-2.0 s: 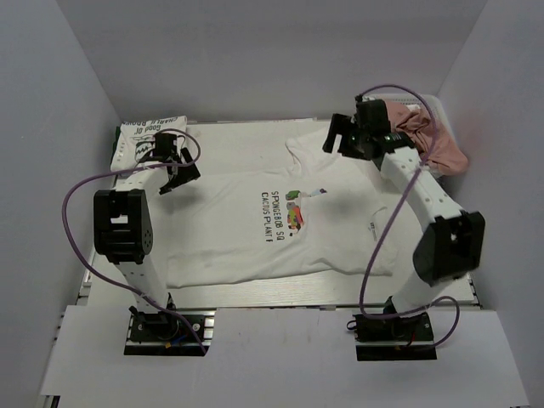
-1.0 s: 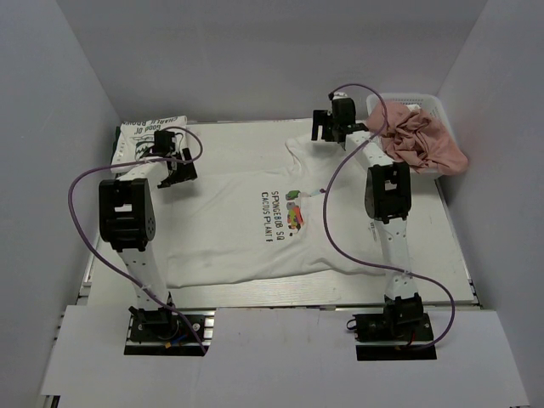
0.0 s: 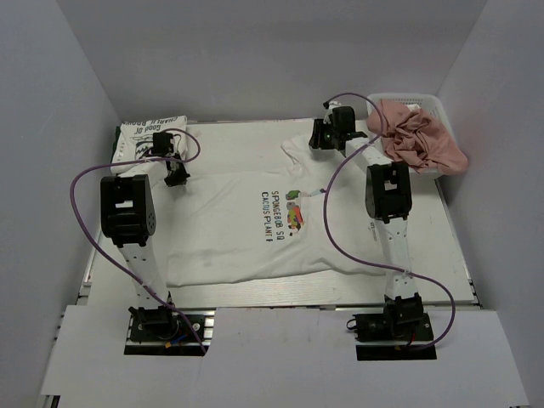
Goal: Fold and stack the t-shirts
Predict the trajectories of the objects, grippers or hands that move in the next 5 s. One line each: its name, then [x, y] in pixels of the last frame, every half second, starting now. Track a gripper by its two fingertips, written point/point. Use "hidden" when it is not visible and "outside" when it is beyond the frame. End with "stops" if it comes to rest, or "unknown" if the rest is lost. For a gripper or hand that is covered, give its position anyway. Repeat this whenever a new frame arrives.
white t-shirt with SpongeBob print: [280, 219] [281, 219] [281, 222] [280, 231] [280, 238] stops
robot's left gripper: [185, 182]/[185, 182] [186, 184]/[186, 184] [185, 185]/[185, 185] [180, 207]/[180, 207] [171, 211]/[171, 211] [151, 240]/[166, 215] [167, 223]/[181, 207] [174, 229]/[178, 224] [174, 208]/[174, 208] [162, 264]/[178, 242] [162, 239]/[178, 215]
robot's right gripper: [309, 144]/[319, 143] [313, 148]/[313, 148] [323, 147]/[323, 147] [349, 177]/[349, 177] [356, 204]/[356, 204] [346, 226]/[370, 227] [332, 203]/[356, 205] [333, 201]/[358, 202] [319, 197]/[344, 196] [321, 204]/[346, 204] [312, 199]/[337, 198]

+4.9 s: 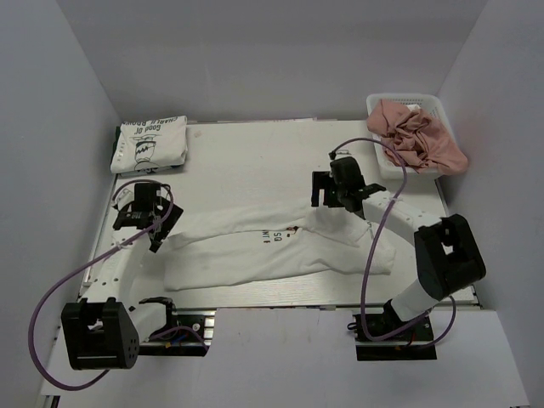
white t-shirt with SpongeBob print: [280, 241] [280, 241] [279, 242] [277, 243] [276, 244] [275, 245] [275, 245] [274, 243] [269, 234] [257, 220] [255, 217]
robot's left gripper: [161, 241]/[177, 217] [178, 244]/[194, 223] [177, 244]/[194, 223] [175, 244]/[192, 224] [173, 246]/[190, 225] [171, 247]/[189, 227] [170, 247]/[188, 226] [170, 243]/[188, 222] [171, 251]/[190, 231] [188, 267]/[206, 246] [184, 232]/[206, 215]
robot's right gripper: [313, 199]/[337, 198] [330, 207]/[330, 207] [338, 238]/[338, 238] [321, 262]/[342, 265] [317, 225]/[342, 228] [327, 243]/[353, 247] [333, 240]/[360, 244] [314, 249]/[338, 251] [310, 223]/[335, 226] [293, 179]/[316, 181] [291, 165]/[314, 167]

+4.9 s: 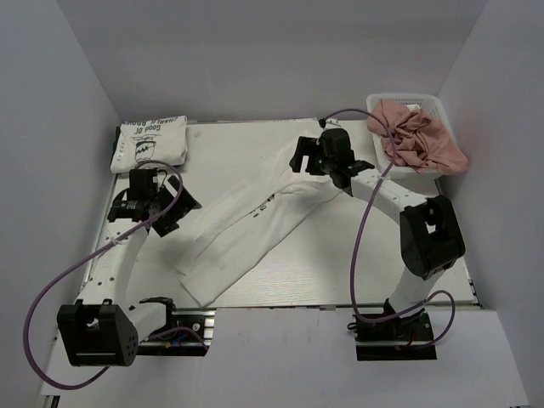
white t-shirt with SpongeBob print: [255, 217] [254, 217] [250, 213] [263, 212] [279, 212] [281, 212] [281, 212] [281, 212] [281, 213] [282, 209] [282, 191]
robot's left gripper: [180, 225]/[200, 206] [193, 262]/[218, 250] [212, 277]/[239, 269] [264, 279]/[291, 273] [284, 277]/[312, 277] [250, 265]/[279, 268] [221, 287]/[249, 285] [238, 290]/[256, 289] [249, 298]/[249, 298] [251, 277]/[251, 277] [251, 215]/[251, 215]
robot's right gripper: [291, 163]/[314, 164] [294, 182]/[316, 185] [281, 164]/[301, 169] [277, 153]/[296, 158] [285, 152]/[305, 156] [297, 162]/[321, 161] [306, 250]/[329, 249] [300, 290]/[323, 289] [308, 299]/[308, 299] [307, 283]/[307, 283] [308, 221]/[308, 221]

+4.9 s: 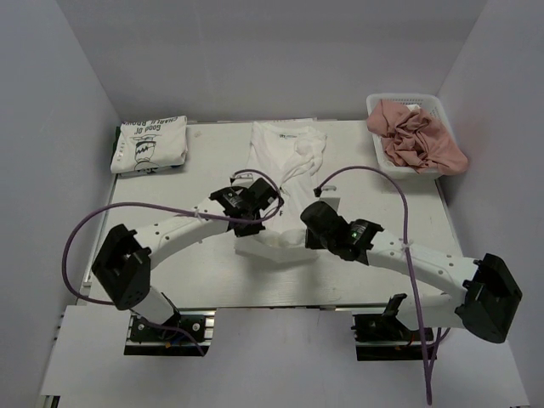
white t-shirt with SpongeBob print: [282, 193] [282, 185] [282, 180] [283, 178] [283, 178] [283, 178] [283, 178] [283, 179] [283, 190] [286, 199] [290, 198]
robot's left gripper: [251, 231]/[251, 231] [255, 187]/[255, 187] [242, 175]/[267, 169] [218, 199]/[245, 191] [214, 231]/[240, 222] [219, 226]/[244, 219] [237, 225]/[239, 224] [243, 227]/[243, 227] [244, 238]/[244, 238] [249, 215]/[249, 215] [255, 176]/[255, 176]
robot's right gripper: [308, 236]/[308, 236] [310, 189]/[310, 189] [295, 174]/[318, 176] [272, 192]/[294, 190] [247, 175]/[267, 175] [276, 162]/[296, 164] [305, 211]/[327, 213] [307, 225]/[322, 228] [315, 233]/[315, 233] [323, 226]/[323, 226] [329, 198]/[329, 198]

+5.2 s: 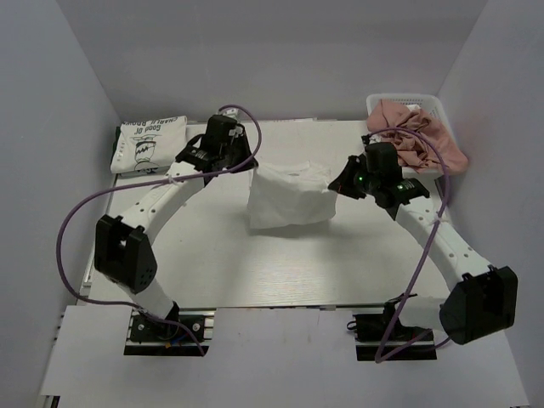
white t-shirt with SpongeBob print: [292, 196] [292, 188] [292, 186] [292, 184] [293, 181] [295, 178] [294, 180] [292, 182] [292, 182] [292, 182] [272, 177]
robot's left gripper: [256, 163]/[256, 163] [255, 153]/[255, 153] [251, 149]/[272, 144] [257, 144]/[279, 139] [261, 158]/[281, 151] [254, 150]/[275, 144] [276, 191]/[295, 186] [263, 200]/[283, 195] [239, 183]/[263, 179] [255, 181]/[263, 181] [235, 170]/[235, 170]
robot's right gripper: [331, 186]/[331, 186] [327, 164]/[327, 164] [316, 150]/[334, 160] [309, 153]/[327, 160] [303, 154]/[318, 163] [307, 146]/[324, 154] [303, 185]/[319, 194] [304, 193]/[319, 202] [310, 184]/[327, 187] [313, 194]/[332, 197] [320, 199]/[341, 201]

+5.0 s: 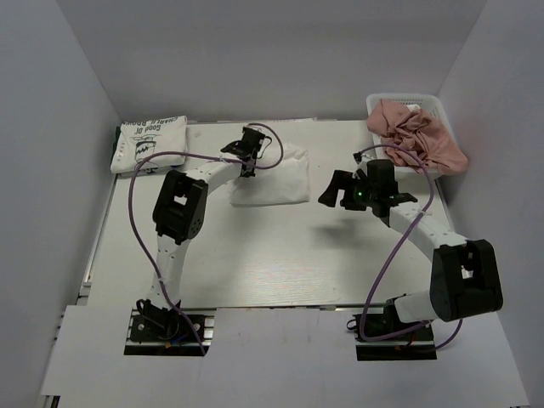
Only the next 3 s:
white t-shirt with SpongeBob print: [271, 177] [208, 142] [181, 132] [167, 132] [159, 136] stops
robot's left gripper: [240, 171]/[240, 171] [190, 124]/[191, 124] [156, 100]/[157, 100] [130, 106]/[131, 106] [122, 132]/[123, 132] [109, 123]/[119, 124] [110, 121]/[136, 118]
robot's right gripper: [319, 199]/[340, 201] [331, 197]/[354, 200] [332, 204]/[355, 207] [332, 203]/[355, 207] [330, 197]/[353, 201] stops

